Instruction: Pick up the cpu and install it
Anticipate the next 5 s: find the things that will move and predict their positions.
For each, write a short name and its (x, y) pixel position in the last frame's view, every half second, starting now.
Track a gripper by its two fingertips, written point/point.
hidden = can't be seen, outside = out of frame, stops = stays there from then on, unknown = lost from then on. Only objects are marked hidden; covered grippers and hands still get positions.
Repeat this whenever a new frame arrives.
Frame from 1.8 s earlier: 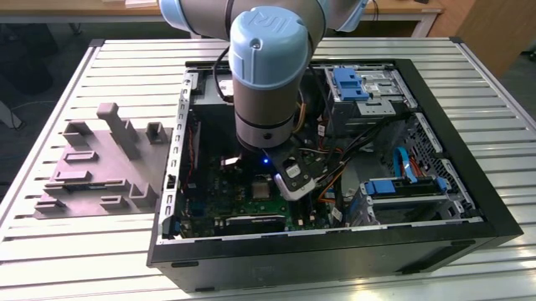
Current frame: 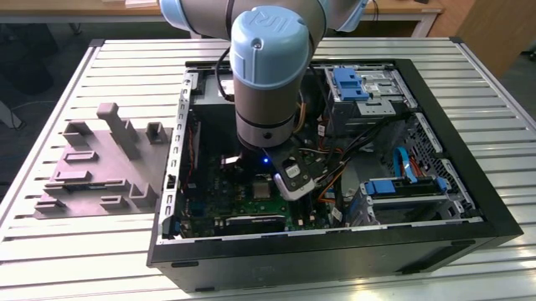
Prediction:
gripper: (276, 191)/(254, 193) (277, 191)/(253, 193) (277, 190)/(253, 192) (274, 189)/(256, 190) (267, 188)/(263, 188) (265, 188)/(264, 188) (265, 188)/(264, 188) (265, 188)/(264, 188) (265, 188)/(264, 188) (265, 184)/(264, 184) (265, 181)/(264, 181)

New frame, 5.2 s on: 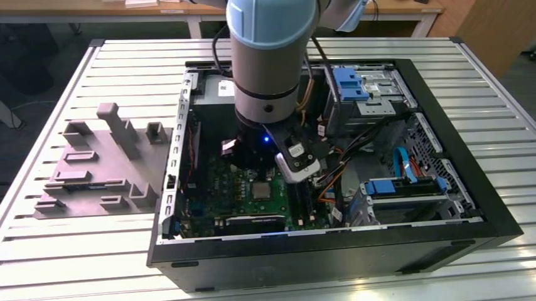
gripper: (265, 180)/(264, 180) (264, 179)/(264, 179) (264, 180)/(264, 180) (264, 180)/(264, 180) (266, 180)/(265, 180) (271, 176)/(270, 176) (273, 173)/(272, 173) (273, 173)/(272, 173) (272, 173)/(272, 173) (272, 173)/(272, 174) (273, 169)/(273, 169)

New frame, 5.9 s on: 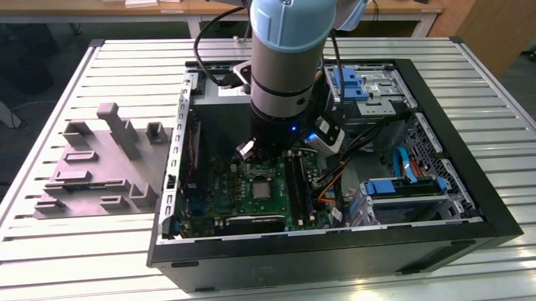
gripper: (273, 166)/(272, 166) (273, 166)/(272, 166) (272, 166)/(272, 166) (272, 166)/(272, 166) (274, 163)/(274, 163) (279, 161)/(279, 162) (282, 161)/(282, 161) (281, 161)/(281, 162) (283, 160)/(283, 160) stops

